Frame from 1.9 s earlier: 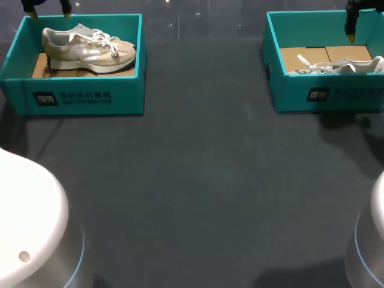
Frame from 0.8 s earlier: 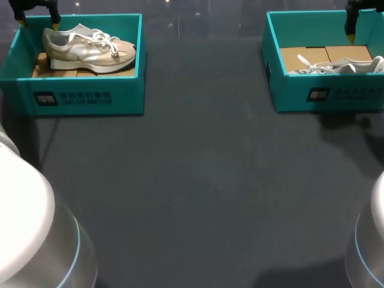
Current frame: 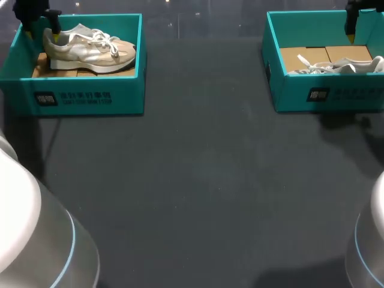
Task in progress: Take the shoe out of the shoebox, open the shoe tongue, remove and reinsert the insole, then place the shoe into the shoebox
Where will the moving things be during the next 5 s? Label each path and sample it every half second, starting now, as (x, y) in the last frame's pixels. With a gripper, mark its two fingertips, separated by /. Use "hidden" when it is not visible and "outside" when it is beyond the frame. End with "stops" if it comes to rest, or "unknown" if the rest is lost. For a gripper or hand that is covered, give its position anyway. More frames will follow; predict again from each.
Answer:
beige and white sneaker: (88, 51) (88, 51) (88, 52) (86, 42) (76, 24) (76, 0) (76, 0) (72, 0) (67, 0) (67, 0) (71, 2)
robot's left gripper: (55, 41)/(34, 39) (57, 48)/(38, 46) (54, 53)/(43, 52) (47, 49)/(42, 48) (38, 20)/(32, 20) (32, 0)/(27, 0) (30, 3)/(24, 2) outside outside outside outside

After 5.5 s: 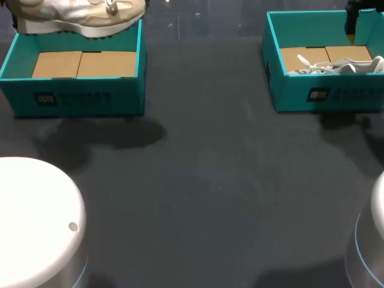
beige and white sneaker: (74, 4) (110, 61) (110, 64) (157, 124) (157, 124) (187, 152) (210, 165) (218, 178) (229, 182) stops
robot's left gripper: (12, 7)/(5, 7) (44, 59)/(36, 58) (45, 66)/(37, 66) (88, 116)/(80, 115) (88, 117)/(80, 116) (123, 146)/(116, 145) (148, 157)/(142, 157) (159, 168)/(153, 167) (173, 171)/(167, 170) (183, 174)/(168, 172) (188, 152)/(153, 157)

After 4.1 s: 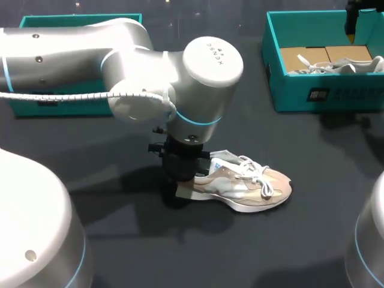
robot's left gripper: (174, 173)/(168, 173) (187, 172)/(167, 170) (182, 148)/(146, 154) (152, 138)/(114, 148) (144, 134)/(112, 154) (139, 135)/(115, 159) (133, 142)/(113, 168) (136, 154)/(120, 179) (138, 158)/(126, 183) (142, 159)/(133, 185) (148, 161)/(142, 188)

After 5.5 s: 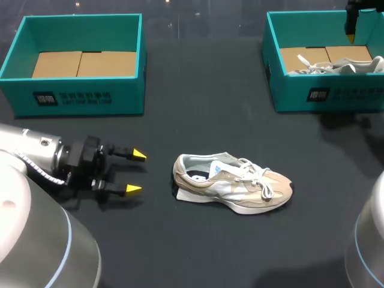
robot's left gripper: (145, 162)/(140, 189) (160, 164)/(158, 191) (169, 164)/(168, 190) (181, 165)/(178, 192) (188, 166)/(185, 193) (195, 168)/(191, 194) (201, 169)/(197, 194) (200, 171)/(198, 196) stops
robot's right gripper: (352, 43)/outside (352, 43)/outside (352, 43)/outside (352, 43)/outside (352, 43)/outside (352, 43)/outside (352, 43)/outside (352, 43)/outside (352, 43)/outside (352, 43)/outside (313, 56)/(352, 55)

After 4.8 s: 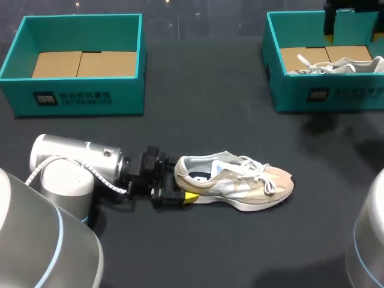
robot's right gripper: (330, 46)/(367, 44) (284, 76)/(324, 74) (277, 84)/(317, 83) (224, 126)/(264, 127) (220, 133)/(259, 132) (202, 159)/(239, 154) (196, 167)/(232, 161) (198, 171)/(231, 162) (207, 173)/(238, 162) (214, 179)/(244, 168) (228, 168)/(256, 161)

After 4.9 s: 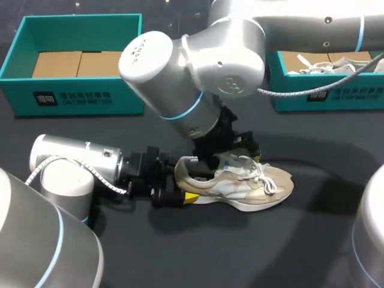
robot's right gripper: (225, 171)/(255, 162) (230, 168)/(253, 164) (236, 167)/(253, 165) (248, 162)/(249, 162) (258, 165)/(259, 165) (274, 168)/(275, 168) (284, 178)/(285, 178) (291, 168)/(310, 169) (260, 141)/(273, 138) (228, 149)/(228, 149) (212, 156)/(212, 156)

